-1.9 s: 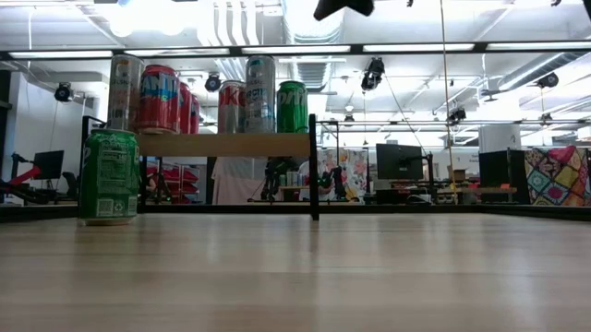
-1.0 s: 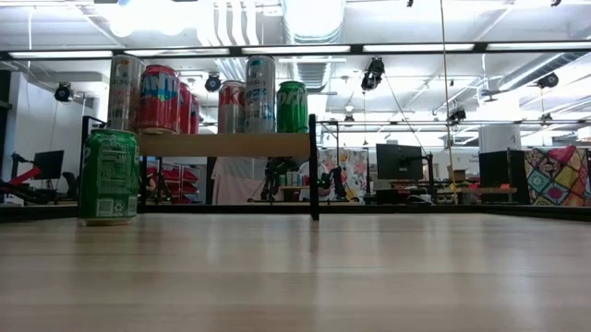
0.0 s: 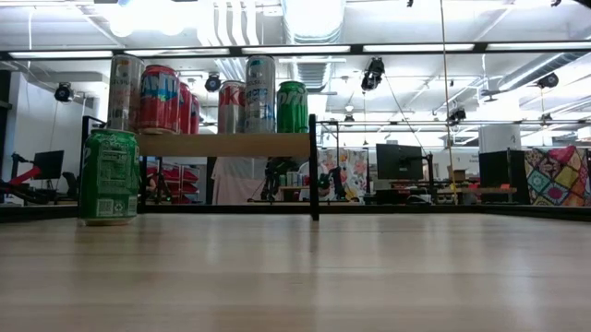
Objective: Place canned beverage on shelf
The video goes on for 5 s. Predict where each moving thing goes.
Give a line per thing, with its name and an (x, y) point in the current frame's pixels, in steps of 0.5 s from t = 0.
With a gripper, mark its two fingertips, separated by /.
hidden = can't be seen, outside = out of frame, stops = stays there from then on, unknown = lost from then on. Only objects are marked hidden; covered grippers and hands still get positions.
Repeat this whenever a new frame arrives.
silver Diet Coke can: hidden hidden hidden hidden hidden hidden (438, 57) (370, 79) (300, 84) (280, 74) (276, 71)
robot's left gripper: outside outside outside outside outside outside outside outside (253, 54)/(262, 63) (254, 66)/(268, 79) (253, 64)/(270, 75)
robot's right gripper: outside outside outside outside outside outside (548, 19)/(567, 55) (364, 39)/(378, 64) (305, 55)/(318, 70) (285, 36)/(299, 53) (282, 34)/(297, 52)

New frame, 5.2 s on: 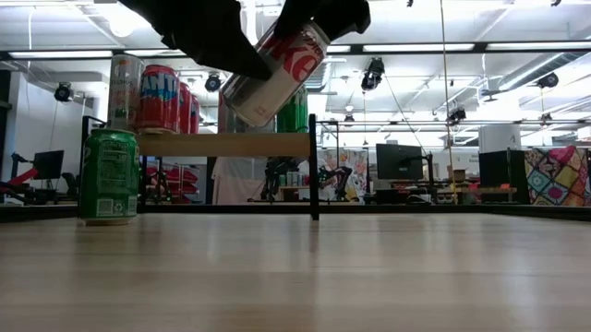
silver Diet Coke can: (275, 71) (273, 69) (264, 63) (260, 61) (245, 48) (221, 22) (199, 0) (197, 0) (197, 0) (199, 0) (220, 0)
robot's left gripper: (253, 64)/(270, 74) (256, 66)/(274, 75) (256, 59)/(276, 73) (257, 59)/(276, 72) (251, 50)/(268, 63) outside outside outside outside outside outside
robot's right gripper: (282, 34)/(297, 52) (284, 33)/(297, 52) (274, 25)/(290, 46) (266, 22)/(284, 45) outside/(288, 7) outside outside outside outside outside outside

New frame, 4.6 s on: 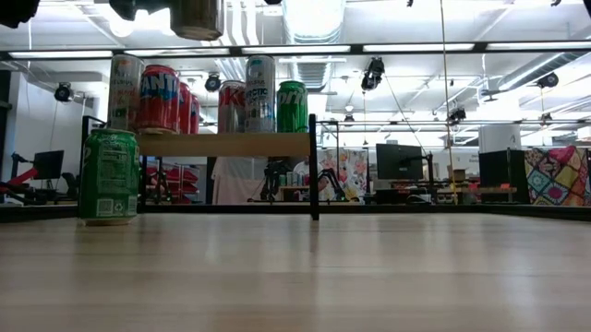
silver Diet Coke can: (199, 0) (225, 0) (236, 6) (217, 49) (204, 70) (206, 84) (213, 89) (218, 92) (222, 94) stops
robot's right gripper: outside outside outside (201, 10)/(224, 32) (182, 40)/(209, 57) (190, 61)/(220, 74) (199, 64)/(228, 77) (203, 67)/(232, 80) (208, 72)/(237, 83) (209, 78)/(238, 88) (209, 81)/(237, 91)

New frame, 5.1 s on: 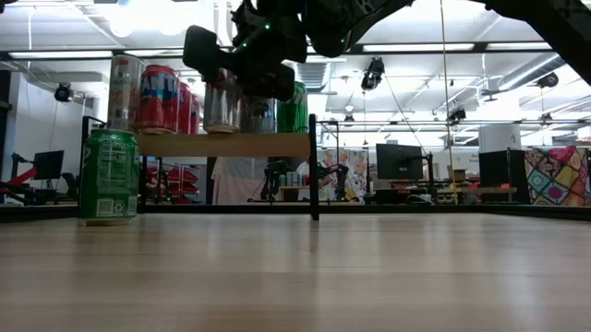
robot's left gripper: outside outside outside outside outside outside outside outside (160, 71)/(162, 71) (175, 87)/(175, 88) (199, 102)/(199, 102)
robot's right gripper: (208, 81)/(238, 91) (207, 81)/(240, 92) (206, 79)/(240, 90) (207, 75)/(240, 86) (206, 71)/(239, 82) (204, 63)/(238, 74) stops

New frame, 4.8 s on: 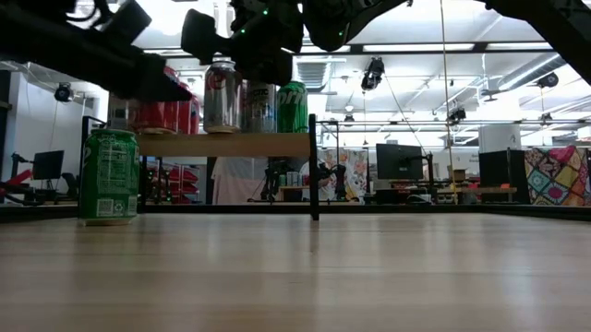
robot's left gripper: (189, 95)/(189, 95) (209, 106)/(209, 106) (214, 108)/(214, 108) (216, 106)/(216, 106) (216, 105)/(216, 105) (217, 105)/(217, 105) (217, 105)/(217, 105) (217, 105)/(217, 105) (216, 96)/(216, 96) (198, 31)/(198, 31) outside
robot's right gripper: (203, 62)/(237, 74) (203, 61)/(236, 74) (203, 61)/(236, 74) (202, 60)/(236, 72) (202, 56)/(236, 68) (200, 48)/(234, 60) (200, 44)/(234, 54) (198, 25)/(233, 35) (197, 5)/(233, 14) outside outside

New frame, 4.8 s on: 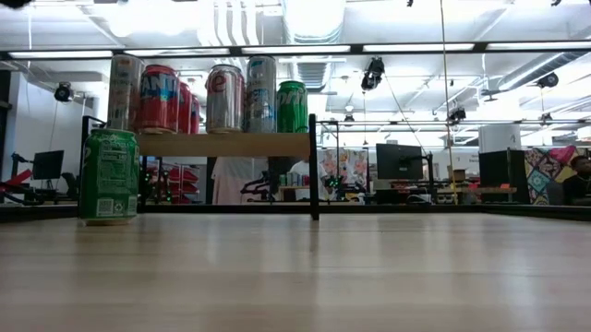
robot's right gripper: outside (280, 11)/(280, 11) (285, 43)/(285, 43) (270, 52)/(270, 52) (269, 57)/(269, 57) (280, 58)/(280, 58) (274, 64)/(274, 64) (278, 69)/(278, 69) (260, 41)/(260, 41) (257, 54)/(257, 54) (261, 35)/(261, 35)

